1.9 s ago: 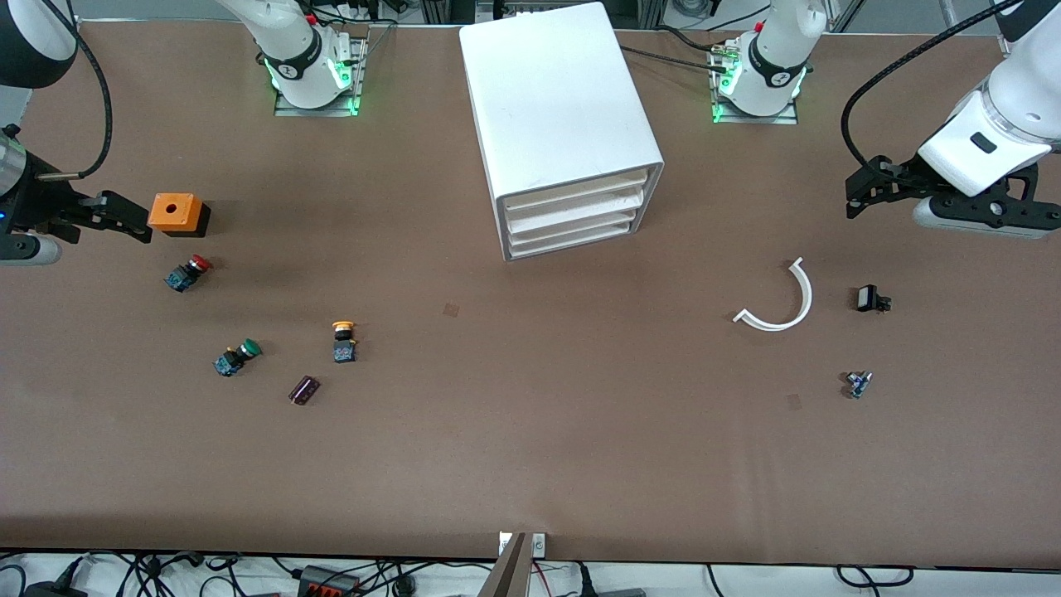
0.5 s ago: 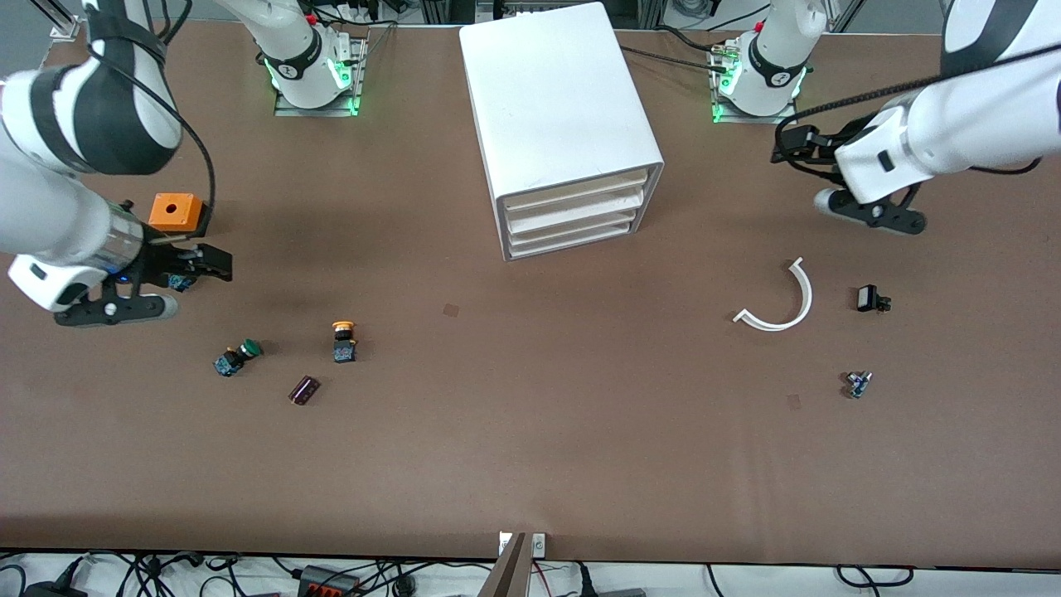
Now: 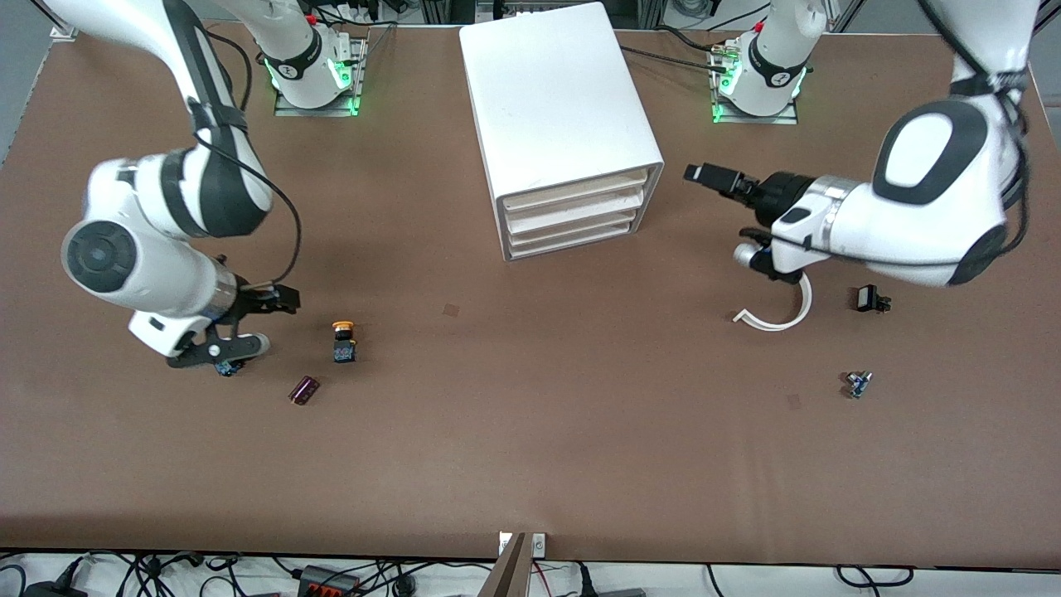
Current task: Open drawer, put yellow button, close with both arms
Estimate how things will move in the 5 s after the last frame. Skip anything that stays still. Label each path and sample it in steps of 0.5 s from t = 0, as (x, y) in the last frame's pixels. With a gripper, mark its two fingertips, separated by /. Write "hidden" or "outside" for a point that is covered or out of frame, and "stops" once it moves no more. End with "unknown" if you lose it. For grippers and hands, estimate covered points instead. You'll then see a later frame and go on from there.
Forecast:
white cabinet drawer: (574, 194) (574, 194) (574, 194) (574, 194) (574, 194) (578, 201) (587, 219) stops
robot's left gripper: (686, 173)/(719, 190) (655, 208)/(667, 236) (629, 195)/(630, 220) (611, 178)/(611, 199) (600, 183)/(601, 187) (605, 189)/(606, 194) (622, 239)/(623, 244) (644, 252)/(646, 269) (704, 250)/(735, 271) (796, 287)/(851, 303) (830, 300)/(893, 312)
robot's right gripper: (237, 319)/(290, 310) (288, 344)/(335, 336) (307, 350)/(351, 342) (322, 349)/(362, 341) (331, 350)/(356, 345) (332, 352)/(352, 348) (328, 362)/(347, 358) (316, 361)/(339, 355) (382, 341)/(406, 329) (514, 277)/(538, 267) (551, 258)/(574, 250)

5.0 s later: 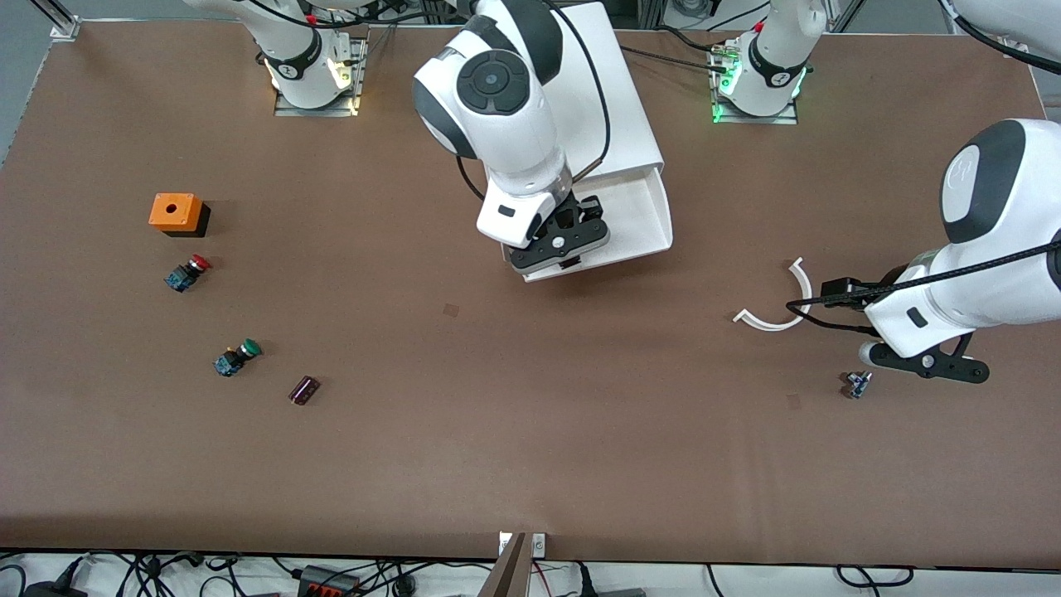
white cabinet drawer: (589, 224) (589, 224) (589, 224) (589, 224) (589, 224) (589, 224) (589, 224) (588, 223) (585, 213) (575, 197) (574, 194)
robot's left gripper: (829, 300)/(892, 311) (822, 302)/(884, 311) (817, 301)/(878, 311) (808, 301)/(869, 308) (798, 301)/(857, 309) (754, 322)/(809, 320) (651, 323)/(702, 312) (594, 301)/(643, 292) (578, 269)/(627, 263) (560, 223)/(608, 221) (560, 218)/(607, 216)
robot's right gripper: (552, 257)/(576, 249) (566, 243)/(589, 235) (568, 235)/(589, 227) (570, 234)/(593, 228) (557, 240)/(610, 231) (473, 281)/(533, 281) (316, 330)/(376, 333) (186, 316)/(246, 324) (67, 294)/(133, 302) (28, 256)/(96, 259) (53, 231)/(117, 234)

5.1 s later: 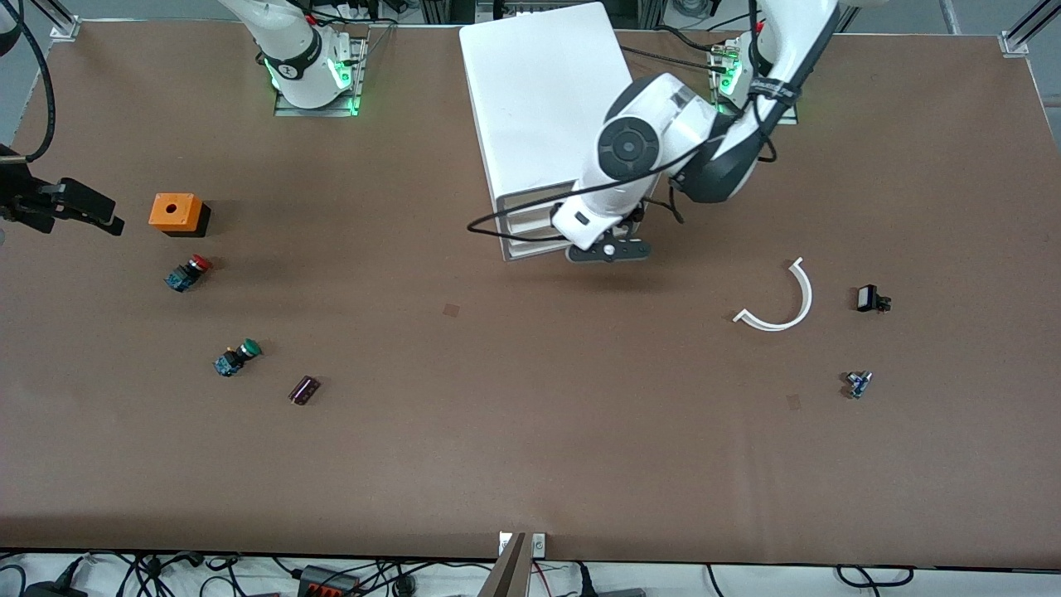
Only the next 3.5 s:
robot's left gripper: (566, 224)/(614, 221) (661, 280)/(714, 276) (794, 278)/(855, 287) (878, 242)/(947, 256) (867, 234)/(932, 246) (870, 218)/(937, 232) (866, 211)/(934, 226) (864, 208)/(931, 217)

